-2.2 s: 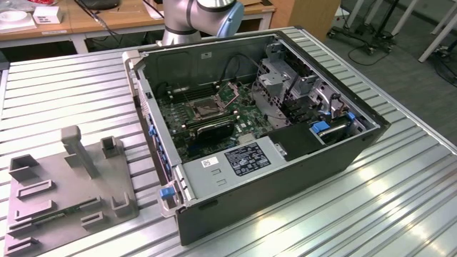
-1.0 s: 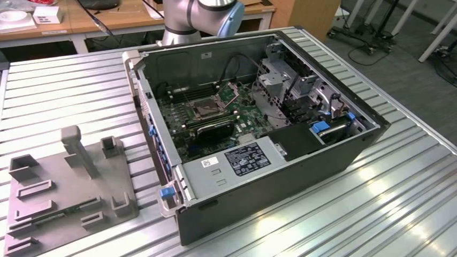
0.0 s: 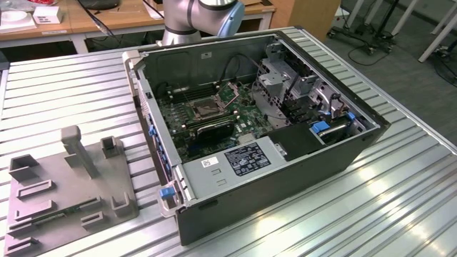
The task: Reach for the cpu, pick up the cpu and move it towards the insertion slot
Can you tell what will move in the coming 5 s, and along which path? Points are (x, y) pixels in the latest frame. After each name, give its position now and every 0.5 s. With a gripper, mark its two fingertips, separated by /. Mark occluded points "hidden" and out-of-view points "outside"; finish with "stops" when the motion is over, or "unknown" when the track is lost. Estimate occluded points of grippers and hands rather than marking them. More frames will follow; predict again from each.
gripper: outside outside (2, 59)/outside (3, 59)/outside (4, 59)/outside (4, 59)/outside (7, 59)/outside (13, 58)/outside (19, 58)/outside (26, 57)/outside (31, 56)/outside

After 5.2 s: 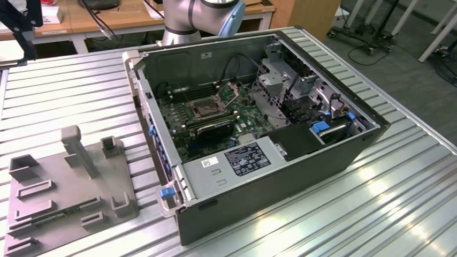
silver square CPU chip: (4, 53) (8, 52) (12, 52) (16, 52) (20, 51) (25, 51) (30, 50) (34, 50) (39, 49) (45, 49) (52, 48)
gripper: (32, 56)/outside (35, 56)/outside (40, 55)/outside (45, 55)/(2, 60) (49, 54)/(7, 59) (53, 54)/(11, 59) (57, 53)/(15, 58) (61, 53)/(20, 58) (66, 52)/(25, 57) (73, 51)/(33, 56) (77, 51)/(38, 56)

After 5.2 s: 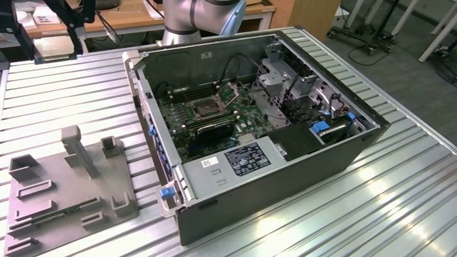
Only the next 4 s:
silver square CPU chip: (54, 48) (58, 47) (62, 47) (67, 46) (72, 46) (76, 46) (80, 45) (84, 45) (87, 45)
gripper: (79, 51)/(40, 55) (83, 50)/(44, 55) (86, 50)/(48, 54) (90, 49)/(52, 54) (93, 49)/(56, 54) (97, 49)/(60, 53) (100, 48)/(64, 53) (104, 48)/(68, 52) (108, 47)/(72, 52)

